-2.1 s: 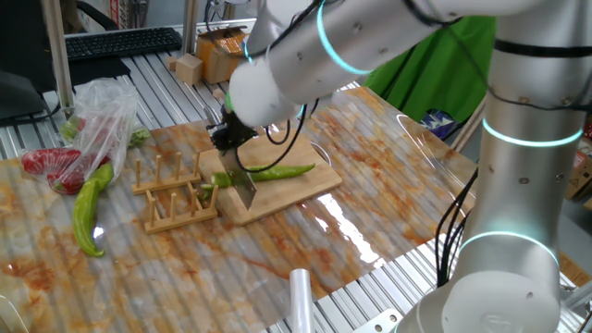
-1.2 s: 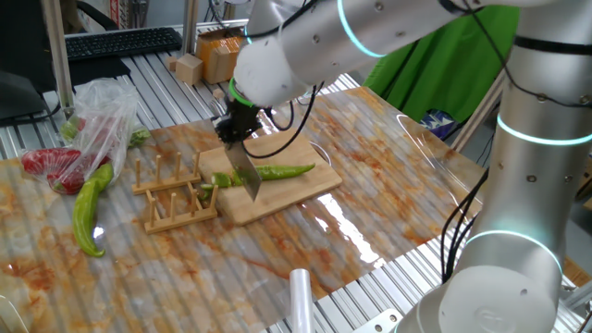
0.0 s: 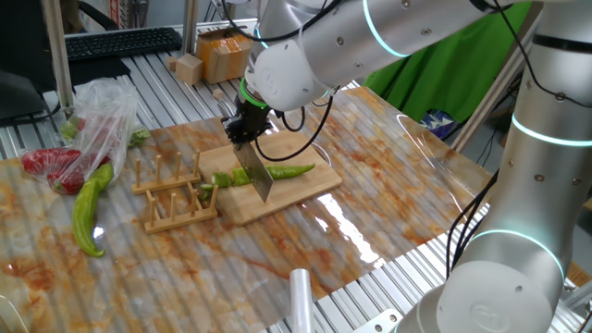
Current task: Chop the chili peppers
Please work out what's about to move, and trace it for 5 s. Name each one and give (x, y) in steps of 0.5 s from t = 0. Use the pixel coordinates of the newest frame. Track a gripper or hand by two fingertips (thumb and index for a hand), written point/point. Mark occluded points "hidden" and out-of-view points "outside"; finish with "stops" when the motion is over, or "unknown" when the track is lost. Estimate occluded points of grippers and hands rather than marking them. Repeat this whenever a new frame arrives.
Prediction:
steel cleaver: (252, 166) (252, 166) (252, 166) (252, 166) (252, 166) (251, 169) (251, 174) (250, 177) stops
gripper: (236, 147)/(236, 147) (236, 147)/(236, 147) (236, 147)/(236, 147) (236, 147)/(236, 147) (236, 147)/(236, 147) (236, 147)/(236, 147) (233, 158)/(233, 158) (234, 159)/(234, 159) (233, 161)/(234, 160) (235, 161)/(235, 161) (231, 157)/(231, 157)

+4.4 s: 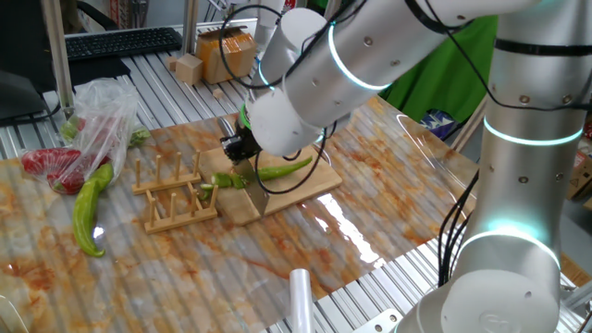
steel cleaver: (250, 180) (248, 179) (244, 177) (244, 180) (241, 176) (239, 173) (239, 175) stops
gripper: (235, 162)/(235, 162) (233, 160)/(234, 160) (232, 158)/(232, 158) (231, 160)/(231, 160) (230, 155)/(231, 155) (225, 149)/(225, 148) (228, 153)/(228, 153) stops

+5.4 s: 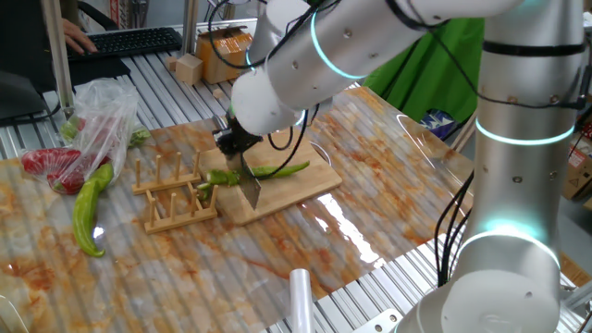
steel cleaver: (241, 173) (242, 164) (246, 160) (249, 163) (251, 165) (254, 162) (254, 164) (255, 161) (256, 158) (258, 156) (259, 153)
long green chili pepper: (259, 173) (259, 174) (259, 174) (259, 174) (259, 174) (259, 174) (259, 174) (262, 172) (266, 171) (269, 169) (272, 168)
green chili slice: (234, 177) (236, 175) (236, 175) (236, 175) (236, 175) (236, 175) (236, 175) (237, 172) (239, 170) (240, 168) (241, 165)
gripper: (228, 157)/(228, 156) (229, 151)/(229, 151) (232, 147)/(233, 147) (234, 146)/(234, 146) (236, 148)/(236, 148) (238, 146)/(238, 146) (239, 148)/(239, 148) (241, 151)/(241, 151) (240, 155)/(240, 155) (235, 161)/(236, 161) (235, 159)/(235, 159)

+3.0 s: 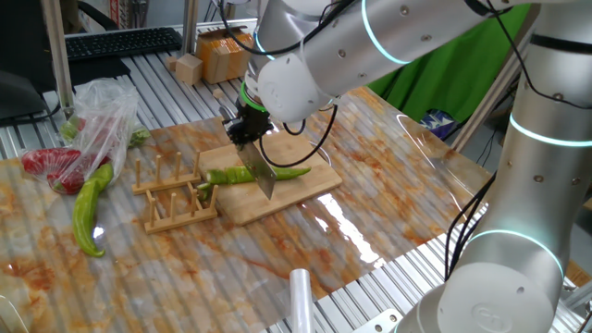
steel cleaver: (254, 164) (255, 161) (256, 158) (258, 156) (259, 153) (260, 151) (261, 148) (262, 145) (263, 143) (264, 140) (269, 138)
long green chili pepper: (259, 174) (262, 172) (266, 171) (269, 169) (272, 168) (275, 166) (279, 164) (282, 163) (285, 161) (288, 160) (292, 158)
wooden cutting board: (270, 176) (271, 174) (273, 172) (274, 170) (276, 168) (277, 166) (278, 164) (280, 162) (281, 160) (283, 158) (287, 157)
green chili slice: (236, 175) (237, 172) (239, 170) (240, 168) (241, 165) (243, 163) (244, 160) (245, 158) (247, 155) (249, 153) (252, 152)
gripper: (239, 148)/(239, 148) (240, 151)/(241, 151) (241, 152)/(241, 151) (235, 161)/(236, 161) (235, 160)/(235, 160) (234, 156)/(234, 156) (236, 149)/(236, 149) (239, 142)/(240, 142) (245, 136)/(246, 136) (251, 132)/(252, 132) (257, 129)/(257, 129)

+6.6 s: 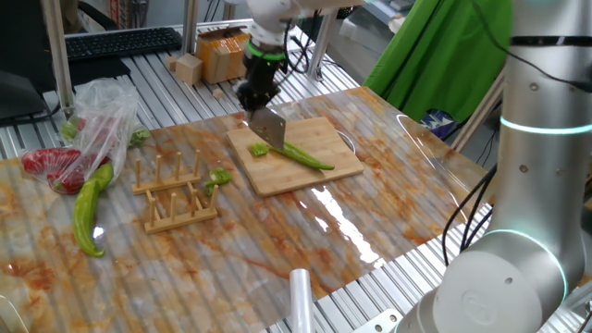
steel cleaver: (264, 122) (247, 107) (245, 101) (247, 97) (250, 93) (254, 92) (261, 98) (261, 97) (253, 91) (261, 98) (253, 92)
human hand: outside outside outside outside outside (207, 100)/(209, 118) (231, 118)/(230, 134) (248, 125)/(246, 140) (267, 124)/(267, 138) (269, 125)/(270, 138) (307, 109)/(319, 120)
gripper: (248, 118)/(249, 118) (232, 102)/(232, 102) (227, 91)/(227, 91) (236, 91)/(236, 91) (239, 90)/(239, 90) (236, 90)/(236, 90) (234, 89)/(235, 88) (244, 97)/(244, 97) (232, 86)/(232, 86) (238, 92)/(238, 92) (232, 89)/(233, 89)

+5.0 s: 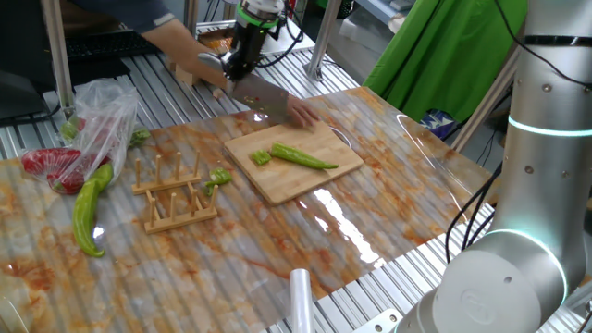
steel cleaver: (253, 92) (257, 94) (261, 96) (264, 97) (266, 96) (265, 93) (258, 90) (259, 91) (257, 99) stops
long green chili pepper: (301, 158) (294, 162) (287, 165) stops
wooden cutting board: (293, 158) (287, 162) (280, 167) stops
green chili slice: (260, 157) (253, 161) (246, 165) (241, 167) stops
human hand: (307, 109)/(319, 120) (307, 116)/(314, 127) (308, 122)/(308, 134) (299, 119)/(299, 132) (259, 89)/(265, 99) (230, 66)/(235, 78) (220, 55)/(228, 77) (219, 56)/(226, 76) (217, 56)/(216, 74) (209, 47)/(206, 59) outside
gripper: (230, 88)/(230, 88) (236, 96)/(237, 96) (235, 94)/(235, 94) (240, 93)/(240, 93) (245, 92)/(245, 92) (247, 92)/(247, 92) (241, 92)/(242, 92) (240, 95)/(241, 95) stops

